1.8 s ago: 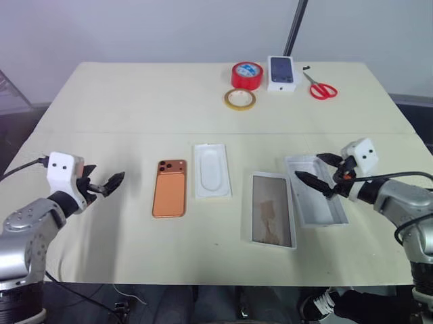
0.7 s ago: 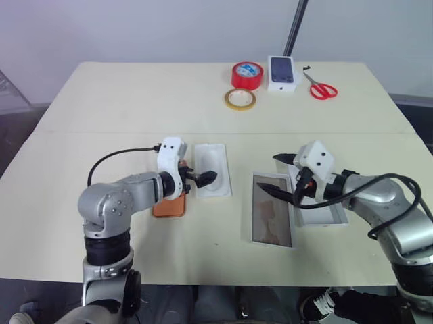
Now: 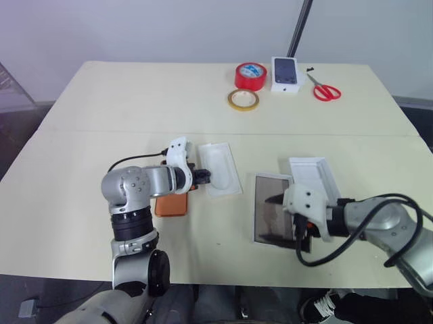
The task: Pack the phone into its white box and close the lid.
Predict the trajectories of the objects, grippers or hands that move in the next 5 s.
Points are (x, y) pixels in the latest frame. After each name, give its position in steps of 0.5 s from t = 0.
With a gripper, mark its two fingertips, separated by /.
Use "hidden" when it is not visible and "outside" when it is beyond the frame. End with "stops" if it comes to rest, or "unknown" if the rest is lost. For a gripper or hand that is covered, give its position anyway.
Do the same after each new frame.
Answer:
white insert tray: (221, 169) (227, 167) (194, 138) (207, 150) (219, 162) (229, 172) (229, 172) (225, 175) stops
white box base with brown interior: (273, 210) (275, 211) (247, 186) (241, 182) (234, 177) (229, 174) (229, 174) (225, 177) stops
left gripper: (210, 175)/(207, 178) (216, 170)/(216, 175) (185, 142)/(185, 146) (198, 150)/(196, 155) (212, 157)/(208, 163) (210, 162)/(201, 165) (180, 177)/(169, 169) (179, 189)/(169, 177) (166, 185)/(150, 179) (169, 189)/(150, 187) (181, 193)/(162, 194)
right gripper: (258, 236)/(265, 200) (270, 248)/(273, 229) (244, 219)/(246, 215) (247, 206)/(251, 196) (251, 192)/(255, 178) (250, 175)/(255, 162) (229, 171)/(232, 169) (217, 188)/(220, 185) (199, 184)/(201, 181) (186, 184)/(188, 181) (189, 190)/(190, 186)

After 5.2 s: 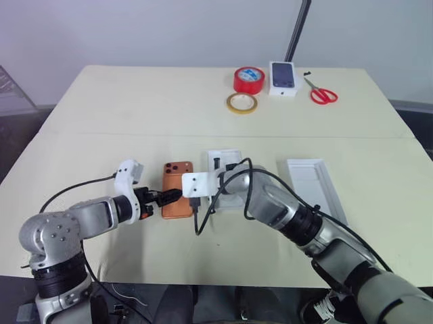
orange phone: (177, 190) (174, 190) (172, 191) (174, 187) (213, 172) (225, 172) (227, 177) (232, 181) (257, 190) (277, 196) (278, 195)
white box base with brown interior: (225, 180) (225, 180) (225, 180) (225, 180) (226, 180) (227, 180) (228, 180) (233, 182) (257, 191) (277, 198) (278, 196)
white box lid with orange phone picture: (316, 191) (316, 191) (316, 191) (316, 191) (316, 191) (316, 191) (316, 191) (317, 191) (322, 193) (327, 195) (327, 195)
left gripper: (183, 192)/(164, 195) (187, 196)/(170, 198) (183, 191)/(169, 196) (173, 187)/(170, 192) (211, 172)/(208, 177) (214, 171)/(210, 176) (201, 174)/(196, 177) (205, 185)/(200, 187) (235, 197)/(231, 196) (261, 207)/(256, 203) (250, 202)/(246, 196)
right gripper: (191, 191)/(192, 187) (189, 191)/(189, 187) (187, 192)/(188, 188) (189, 189)/(189, 185) (237, 172)/(238, 169) (252, 171)/(254, 169) (254, 172)/(256, 170) (256, 177)/(258, 174) (277, 190)/(279, 186) (298, 201)/(300, 196) (299, 202)/(299, 194)

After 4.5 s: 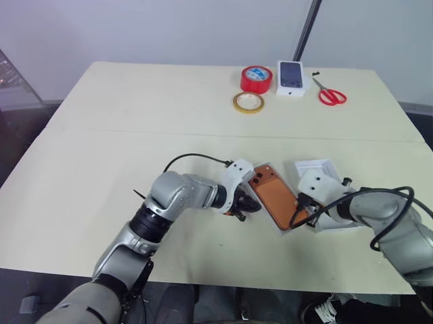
white box lid with orange phone picture: (327, 195) (327, 195) (327, 195) (327, 192) (323, 165) (291, 171) (259, 176) (259, 178) (259, 179) (266, 178) (274, 185)
left gripper: (261, 207)/(256, 203) (250, 202)/(246, 196) (239, 196)/(236, 190) (231, 197)/(229, 188) (221, 190)/(216, 182) (232, 182)/(227, 174) (243, 174)/(237, 167) (250, 175)/(245, 168) (244, 179)/(240, 172) (243, 182)/(239, 176) (250, 186)/(247, 180)
right gripper: (298, 201)/(300, 196) (299, 202)/(299, 194) (300, 203)/(299, 192) (298, 197)/(296, 184) (303, 167)/(313, 144) (284, 165)/(290, 151) (265, 163)/(267, 158) (276, 164)/(278, 161) (277, 172)/(280, 166) (279, 178)/(282, 171) (290, 187)/(292, 181)

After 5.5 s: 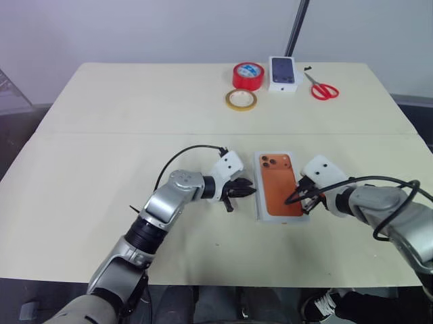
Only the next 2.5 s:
left gripper: (256, 190)/(253, 184) (254, 188)/(250, 182) (253, 188)/(249, 182) (256, 188)/(253, 182) (265, 173)/(261, 166) (258, 170)/(254, 164)
right gripper: (297, 189)/(299, 182) (293, 189)/(295, 182) (294, 195)/(297, 188) (304, 182)/(307, 180) (294, 215)/(297, 212) (290, 204)/(292, 201)

